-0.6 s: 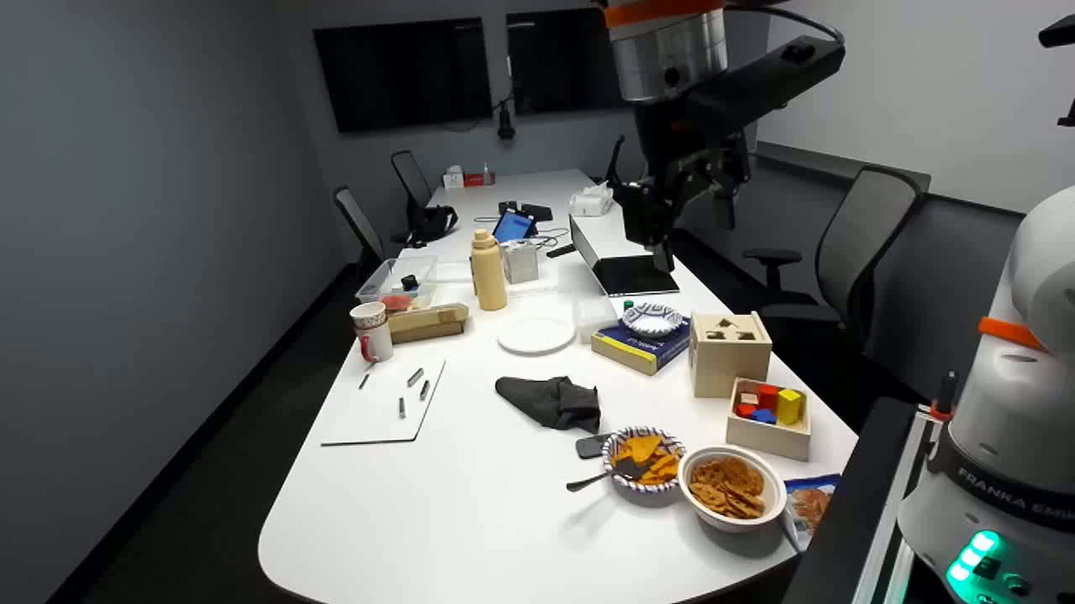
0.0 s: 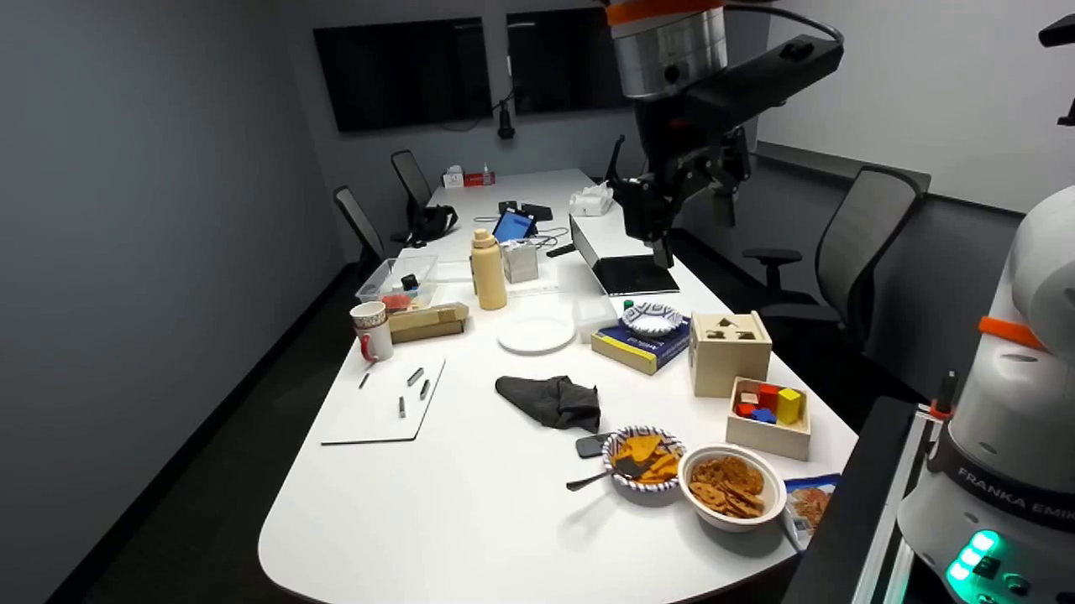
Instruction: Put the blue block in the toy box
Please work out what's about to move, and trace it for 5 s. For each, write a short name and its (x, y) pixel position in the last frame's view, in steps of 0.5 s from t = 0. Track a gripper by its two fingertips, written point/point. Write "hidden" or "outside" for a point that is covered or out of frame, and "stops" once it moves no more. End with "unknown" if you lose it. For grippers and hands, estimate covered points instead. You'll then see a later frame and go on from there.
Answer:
gripper: (723, 225)/(668, 262) (740, 215)/(683, 232) (784, 260)/(728, 265) (797, 311)/(745, 316) (813, 350)/(762, 358) (804, 373)/(755, 379) (796, 396)/(749, 399) (792, 407)/(747, 411) (790, 413)/(747, 417) (781, 425)/(760, 427) (777, 420)/(756, 422)

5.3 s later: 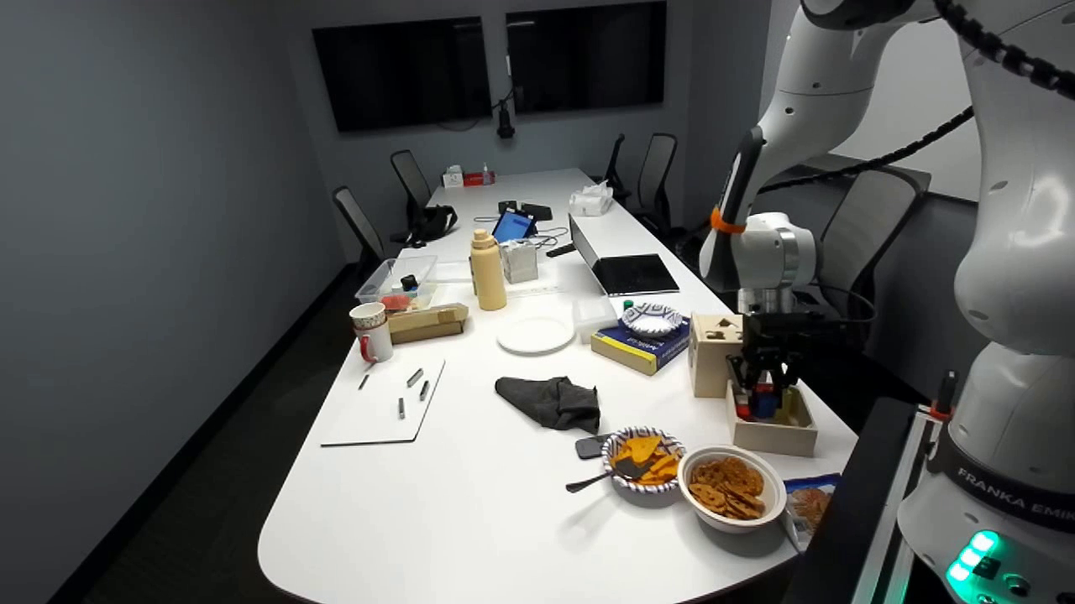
blue block: (764, 404) (762, 354) (755, 305) (739, 287) (731, 298) (723, 310) (723, 315) (720, 322) stops
gripper: (776, 406)/(754, 408) (777, 364)/(754, 365) (768, 305)/(744, 306) (751, 286)/(728, 286) (744, 304)/(721, 303) (735, 316)/(713, 314) (733, 321)/(712, 318) (733, 328)/(712, 325) (728, 332)/(707, 330) stops

